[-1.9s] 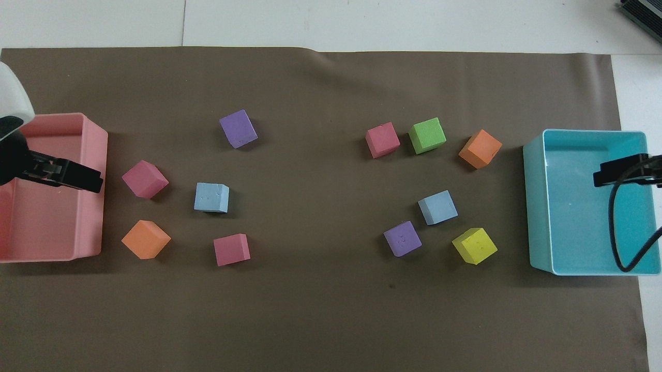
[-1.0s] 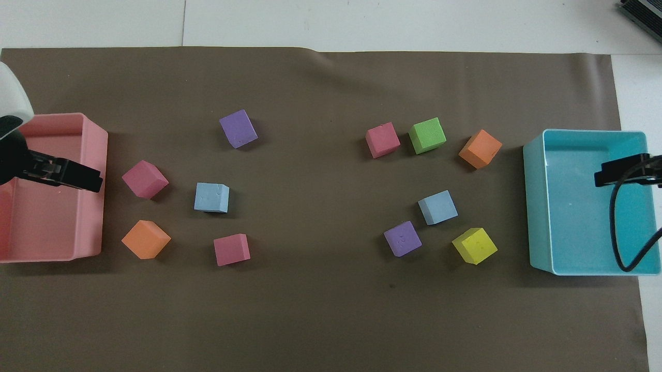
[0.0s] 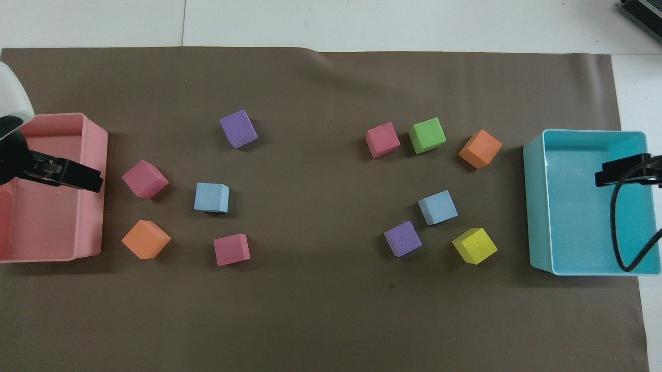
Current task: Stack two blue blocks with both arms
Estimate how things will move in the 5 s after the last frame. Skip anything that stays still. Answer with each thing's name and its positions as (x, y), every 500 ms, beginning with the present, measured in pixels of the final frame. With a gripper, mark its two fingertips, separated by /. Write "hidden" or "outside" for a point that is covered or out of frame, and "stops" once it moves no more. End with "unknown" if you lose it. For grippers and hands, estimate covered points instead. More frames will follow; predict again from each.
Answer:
light blue block: (438, 208) (438, 208) (438, 208) (438, 208) (438, 208) (438, 208) (438, 208) (441, 203) (444, 195) (439, 189) (394, 189)
robot's right gripper: (658, 180)/(600, 179) (575, 180)/(523, 182) (499, 188)/(456, 190) (480, 191)/(440, 197) (460, 190)/(427, 202) (454, 194)/(423, 208) (445, 196)/(426, 205) (452, 185)/(433, 193) (466, 182)/(442, 184) (432, 178)/(407, 180) (373, 185)/(349, 185)

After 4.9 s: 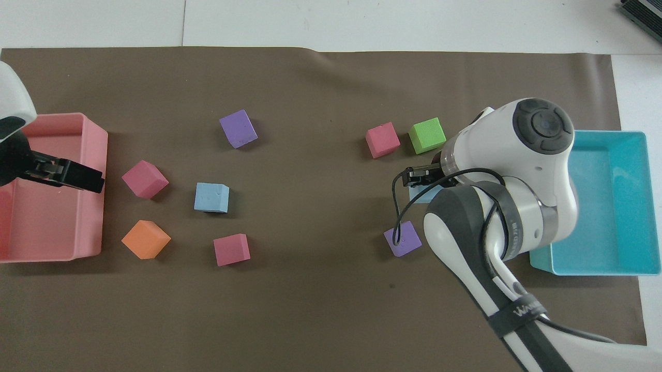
light blue block: (426, 187) (342, 194) (333, 198) (331, 201) stops
robot's left gripper: (92, 184)/(32, 172) (92, 184)/(32, 172) (92, 184)/(32, 172) (92, 184)/(32, 172) (92, 184)/(32, 172) (92, 184)/(32, 172) (92, 184)/(32, 172) (96, 176)/(36, 163) (122, 164)/(64, 150) (165, 167)/(115, 154) (193, 175)/(148, 164)
robot's right gripper: (386, 184)/(362, 185) (346, 188)/(323, 187) (338, 189)/(315, 190) (338, 194)/(316, 196) (340, 196)/(318, 197) (344, 197)/(314, 199) (349, 187)/(311, 189) (374, 176)/(333, 170) (366, 168)/(351, 164) (358, 175)/(357, 175) (358, 181)/(358, 181)

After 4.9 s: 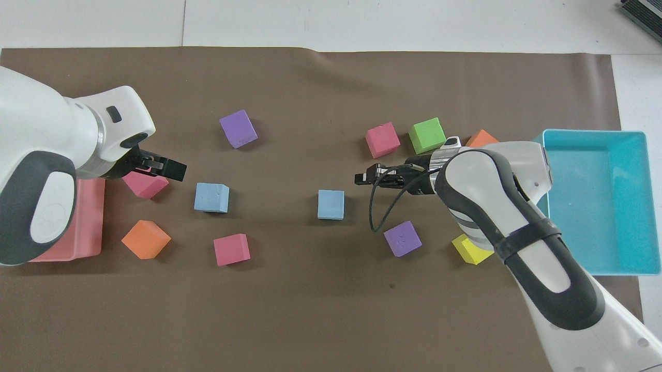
light blue block: (212, 197) (212, 197) (212, 197) (212, 197) (212, 197) (213, 197) (215, 194) (258, 183) (308, 186) hidden hidden
robot's left gripper: (188, 173)/(143, 161) (216, 181)/(175, 172) (226, 190)/(189, 182) (227, 197)/(190, 190) (226, 201)/(191, 195) (221, 200)/(198, 197) (224, 191)/(199, 188) (272, 186)/(245, 184) (326, 189)/(300, 189) (342, 195)/(316, 195) (345, 202)/(320, 201)
robot's right gripper: (356, 180)/(356, 180) (365, 194)/(365, 194) (366, 201)/(365, 201) stops

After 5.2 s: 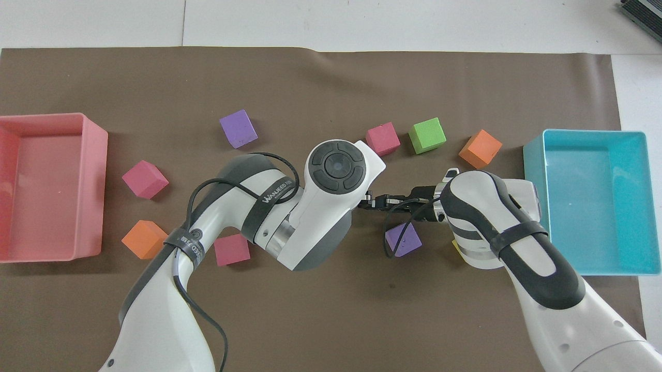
robot's left gripper: (345, 203)/(320, 202) (344, 204)/(320, 203) (344, 205)/(320, 204) (344, 205)/(319, 204) (344, 205)/(317, 203) (347, 205)/(314, 203) (350, 204)/(311, 202) (342, 204)/(298, 202) (270, 215)/(222, 207) (188, 201)/(137, 191) (119, 178)/(59, 168)
robot's right gripper: (365, 203)/(364, 203) (365, 203)/(364, 203) (365, 203)/(364, 203) (365, 203)/(365, 203) (365, 203)/(365, 203) (365, 203)/(365, 203) (365, 203)/(365, 203) (365, 203)/(365, 203) (365, 194)/(365, 194) (389, 191)/(383, 190) (443, 181)/(413, 180)

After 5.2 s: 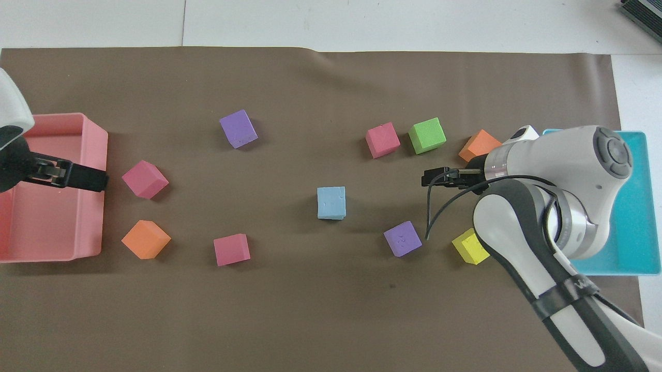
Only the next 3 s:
robot's left gripper: (96, 180)/(34, 169) (89, 187)/(27, 176) (88, 191)/(25, 179) (72, 189)/(10, 180) stops
robot's right gripper: (457, 183)/(424, 180) (510, 193)/(471, 188) (553, 206)/(513, 200) (601, 198)/(555, 195) (659, 191)/(604, 187) outside/(628, 185) outside/(622, 187)

